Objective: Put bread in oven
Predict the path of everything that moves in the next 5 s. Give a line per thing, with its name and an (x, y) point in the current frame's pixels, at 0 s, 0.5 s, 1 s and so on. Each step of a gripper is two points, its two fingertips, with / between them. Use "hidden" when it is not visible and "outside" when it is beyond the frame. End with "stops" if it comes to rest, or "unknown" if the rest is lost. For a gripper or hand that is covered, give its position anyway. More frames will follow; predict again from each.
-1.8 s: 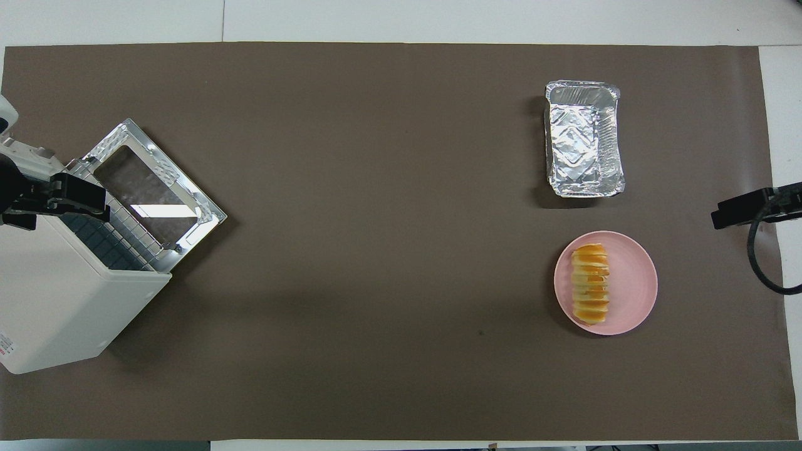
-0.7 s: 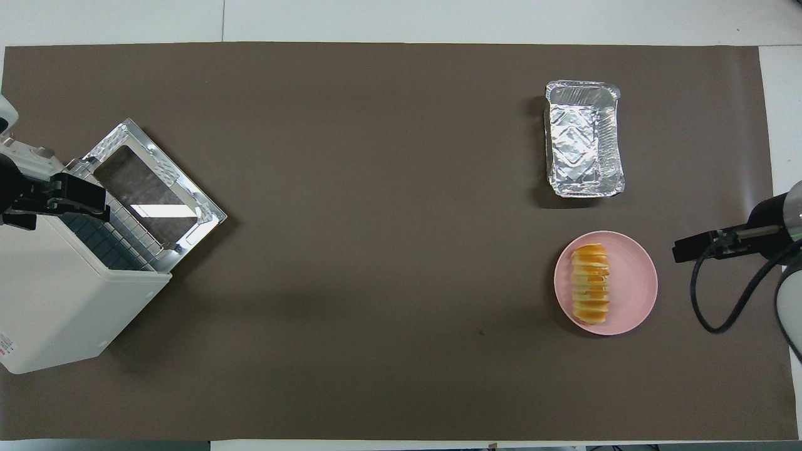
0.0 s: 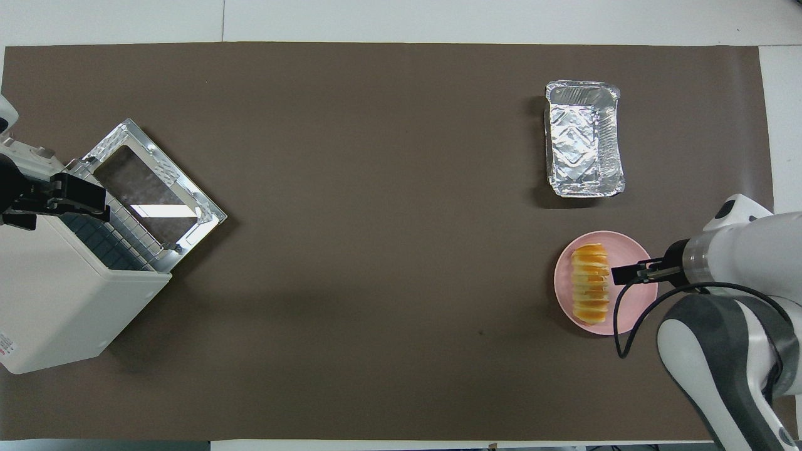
golden ridged bread loaf: (590, 283) (590, 283) (590, 283) (590, 283) (593, 270) (597, 242) (599, 187) (596, 154) (594, 143) (589, 141) (581, 143)
robot's right gripper: (666, 265)/(615, 274) (612, 254)/(567, 262) (607, 262)/(564, 269) (594, 266)/(573, 268) (587, 267)/(581, 267) (595, 221)/(589, 221) (597, 169)/(591, 169) (596, 135)/(590, 134) (593, 127)/(587, 127) (589, 126)/(583, 126) (595, 127)/(573, 127)

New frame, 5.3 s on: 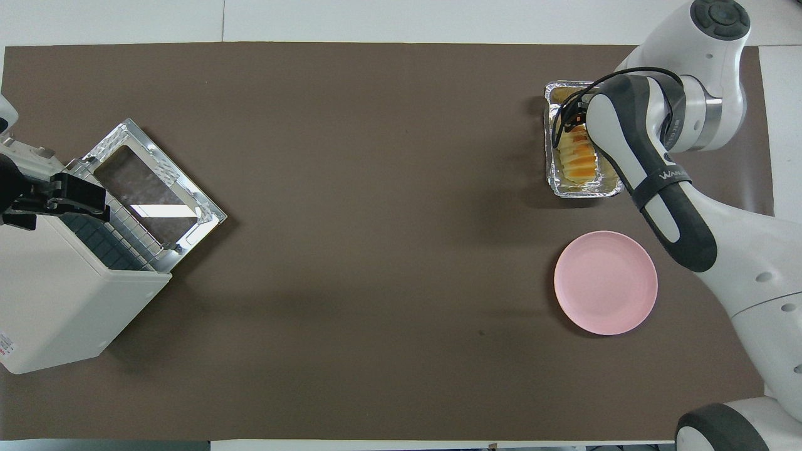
golden ridged bread loaf: (575, 144) (575, 144) (575, 144) (576, 144) (577, 148) (565, 152) (501, 167) (408, 191) (369, 209) (367, 219) (367, 222)
aluminium foil tray: (584, 139) (584, 139) (584, 139) (584, 140) (584, 144) (569, 147) (503, 161) (407, 185) (366, 205) (365, 216) (367, 219)
robot's right gripper: (611, 127)/(568, 128) (632, 125)/(587, 127) (634, 137)/(593, 141) (614, 144)/(605, 145) (610, 144)/(610, 145) (611, 140)/(610, 140) (522, 156)/(522, 156) (435, 183)/(434, 183) (401, 209)/(400, 209) (398, 218)/(396, 218) (418, 211)/(382, 208)

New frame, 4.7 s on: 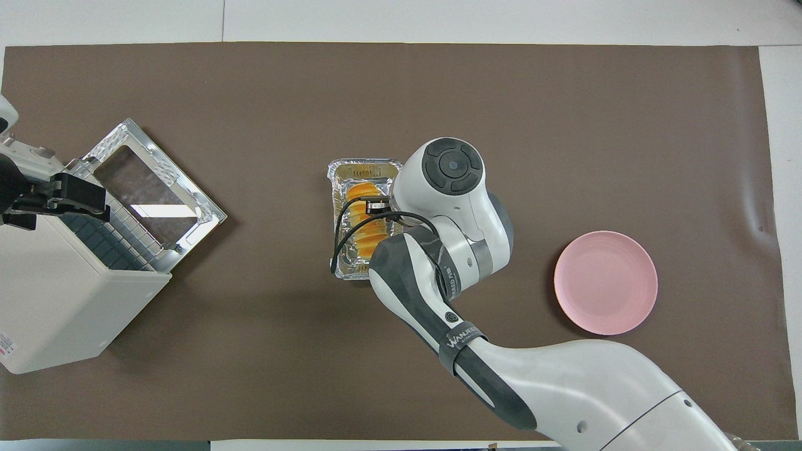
golden ridged bread loaf: (367, 222) (367, 222) (367, 222) (367, 222) (367, 222) (367, 222) (367, 222) (367, 222) (369, 224) (327, 193) (236, 175)
aluminium foil tray: (367, 219) (367, 219) (367, 219) (367, 219) (367, 219) (367, 219) (367, 219) (367, 220) (369, 221) (325, 189) (230, 173)
robot's left gripper: (102, 213)/(31, 221) (102, 213)/(31, 221) (152, 216)/(82, 217) (282, 180)/(220, 183) (398, 170)/(347, 174) (418, 198)/(372, 204) (423, 209)/(381, 213) (423, 228)/(384, 231) (401, 229)/(397, 230) (381, 206)/(380, 206) (266, 144)/(265, 145)
robot's right gripper: (403, 216)/(389, 216) (438, 199)/(393, 193) (541, 165)/(491, 152) (635, 154)/(584, 150) (714, 183)/(655, 189) (749, 207)/(685, 215) (783, 210)/(715, 216) stops

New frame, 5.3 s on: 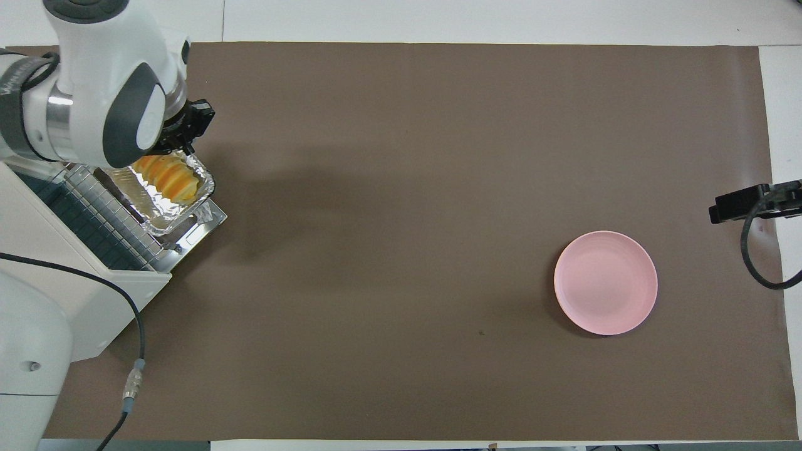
golden ridged bread loaf: (160, 172) (119, 203) (97, 220) (87, 224) stops
aluminium foil tray: (152, 174) (107, 202) (88, 213) (80, 213) stops
robot's left gripper: (181, 150)/(180, 151) (146, 182)/(145, 182) (125, 205)/(124, 206) (110, 207)/(109, 208) (110, 208)/(109, 208) (120, 191)/(98, 203) (127, 139)/(77, 165) (136, 137)/(83, 159) (70, 176)/outside (74, 220)/outside (83, 212)/(11, 208)

